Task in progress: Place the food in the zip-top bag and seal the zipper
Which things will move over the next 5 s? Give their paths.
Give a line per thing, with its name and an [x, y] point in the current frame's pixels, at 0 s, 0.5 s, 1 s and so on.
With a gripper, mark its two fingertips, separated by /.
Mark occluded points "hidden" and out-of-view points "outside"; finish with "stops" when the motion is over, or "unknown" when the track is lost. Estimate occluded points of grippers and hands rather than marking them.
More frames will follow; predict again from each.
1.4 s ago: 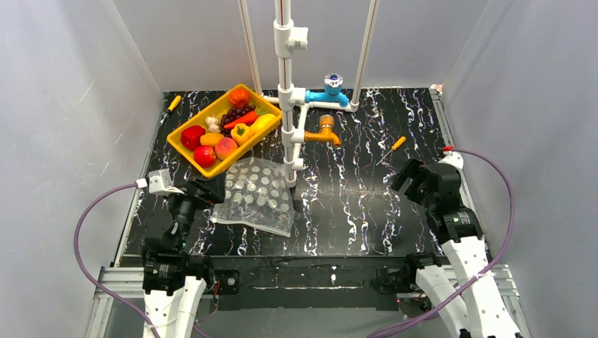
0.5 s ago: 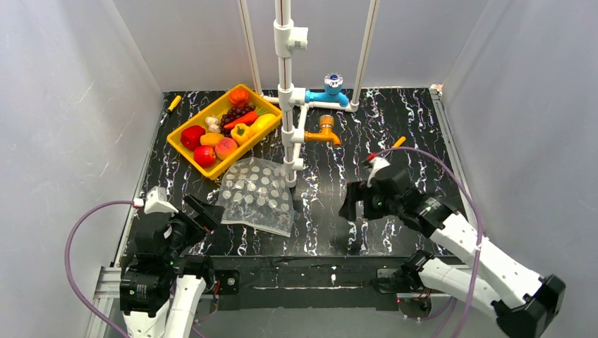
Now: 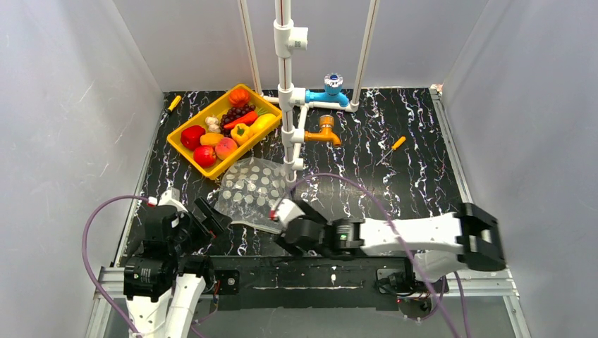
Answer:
clear dotted zip-top bag: [254, 196] [255, 195] [255, 195] [255, 195] [254, 194] [252, 196] [249, 200] [246, 203] [243, 206] [241, 212] [251, 210]
robot's left gripper: [207, 234]/[230, 218] [188, 244]/[213, 227] [186, 248]/[212, 231] [188, 249]/[213, 231] [212, 241]/[230, 223] [224, 234]/[238, 220] [227, 226]/[243, 213] [236, 219]/[239, 216] [237, 222]/[238, 221] stops
robot's right gripper: [290, 241]/[305, 219] [261, 236]/[268, 217] [269, 232]/[273, 218] [272, 223]/[272, 223] [265, 212]/[265, 212] [256, 220]/[256, 220] [252, 223]/[252, 223] [251, 224]/[251, 224] [245, 215]/[248, 212] [238, 210]/[244, 203] [250, 201]/[250, 201]

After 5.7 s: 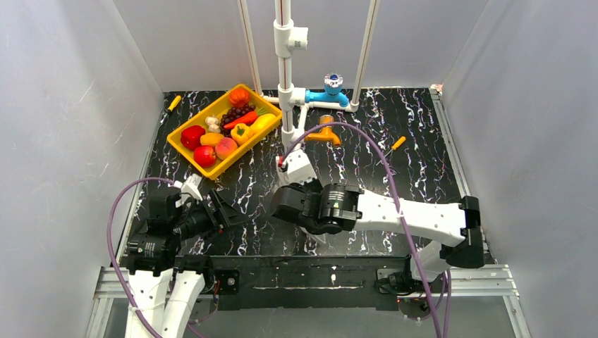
clear dotted zip-top bag: [305, 203] [336, 208] [349, 208] [334, 205] [321, 202] [321, 202] [320, 202] [320, 201] [321, 201] [325, 203] [330, 203]
red apple: [205, 156] [205, 156] [205, 156] hidden [205, 156] [204, 156] [204, 156] [206, 153] [241, 163] [293, 183] [308, 189]
robot's left gripper: [236, 227]/[248, 217] [232, 216]/[249, 201] [202, 186]/[230, 174] [190, 161]/[218, 152] [189, 158]/[216, 153] [186, 153]/[210, 149] [194, 155]/[212, 151] [195, 156]/[213, 150] [228, 162]/[241, 153] [286, 183]/[294, 181] [301, 195]/[311, 191]
robot's right gripper: [310, 192]/[310, 192] [336, 196]/[336, 196] [354, 192]/[354, 192] [329, 191]/[329, 191] [317, 192]/[317, 192] [315, 194]/[315, 194] [314, 192]/[314, 192] [314, 192]/[314, 192] [315, 189]/[315, 189] [313, 194]/[313, 194] [323, 188]/[323, 188]

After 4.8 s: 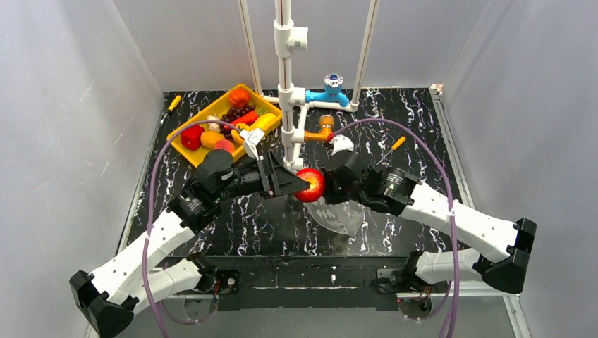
clear dotted zip-top bag: [329, 203] [332, 204] [326, 205] [317, 206] [315, 208] stops
red apple: [309, 185] [306, 193] [314, 205] [321, 217] [314, 220] stops
pink-orange peach: [223, 149] [223, 149] [223, 149] [223, 149] hidden [223, 149] [223, 149] [223, 149] [224, 143] [237, 149] [280, 182]
robot's left gripper: [300, 186]/[309, 184] [296, 201]/[309, 196] [290, 198]/[309, 193] [275, 195]/[297, 192] [241, 186]/[271, 183] [202, 165]/[230, 154] [206, 155]/[229, 142] [211, 158]/[233, 146] [210, 157]/[227, 150] [231, 152]/[247, 146] [282, 189]/[292, 190]

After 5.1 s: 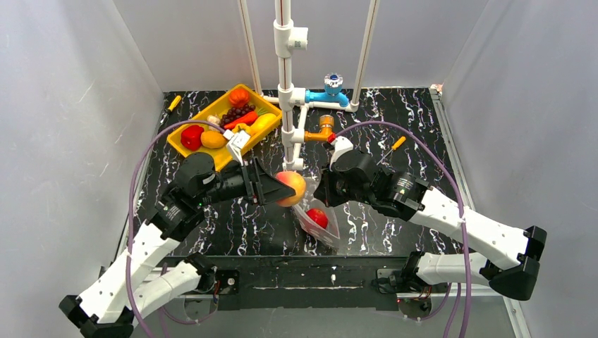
pink-orange peach: [289, 189] [298, 193] [309, 210] [312, 213] stops
orange carrot: [242, 120] [242, 120] [242, 120] [242, 120] [242, 120] [242, 120] [242, 120] [242, 120] [236, 117] [222, 125] [250, 156]
robot's left gripper: [286, 189]/[296, 190] [289, 194]/[305, 192] [281, 197]/[305, 193] [258, 177]/[286, 176] [198, 170]/[230, 161] [211, 155]/[228, 135] [219, 135]/[227, 119] [227, 129]/[230, 122] [221, 119]/[222, 117] [193, 118]/[196, 116] [238, 166]/[240, 166]

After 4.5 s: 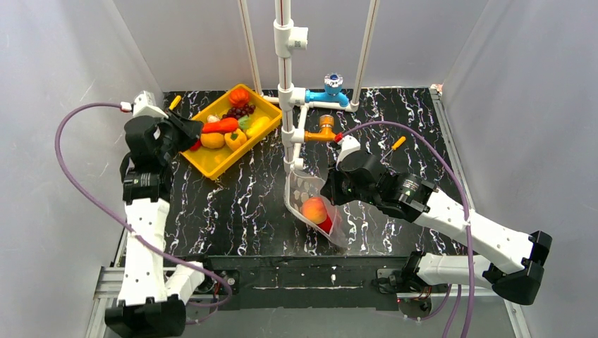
orange carrot: [221, 126] [252, 159] [283, 191] [301, 200] [321, 218] [317, 222] [312, 226] stops
robot's left gripper: [198, 124]/[201, 123] [242, 172]/[244, 172] [255, 176]/[256, 177] [284, 179]/[286, 180] [312, 198]/[314, 199] [303, 198]/[318, 201] [252, 187]/[281, 188] [206, 179]/[239, 175] [212, 157]/[238, 146] [207, 126]/[225, 115] [206, 127]/[219, 122]

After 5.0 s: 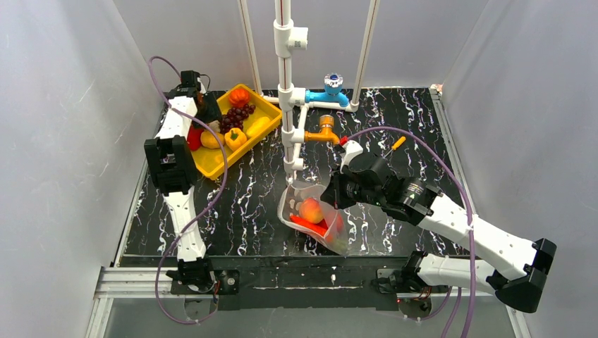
white garlic bulb: [213, 126] [212, 125] [212, 124] [215, 130] [236, 164] [263, 185] [290, 204] [312, 217] [328, 222] stops
robot's left gripper: [206, 127]/[219, 122] [209, 129]/[218, 125] [208, 132]/[217, 129] [207, 126]/[216, 122] [224, 159]/[232, 153] [261, 194]/[266, 191] [290, 200]/[298, 196] [291, 199]/[306, 193] [252, 184]/[279, 181] [206, 172]/[236, 162] [206, 149]/[228, 132]

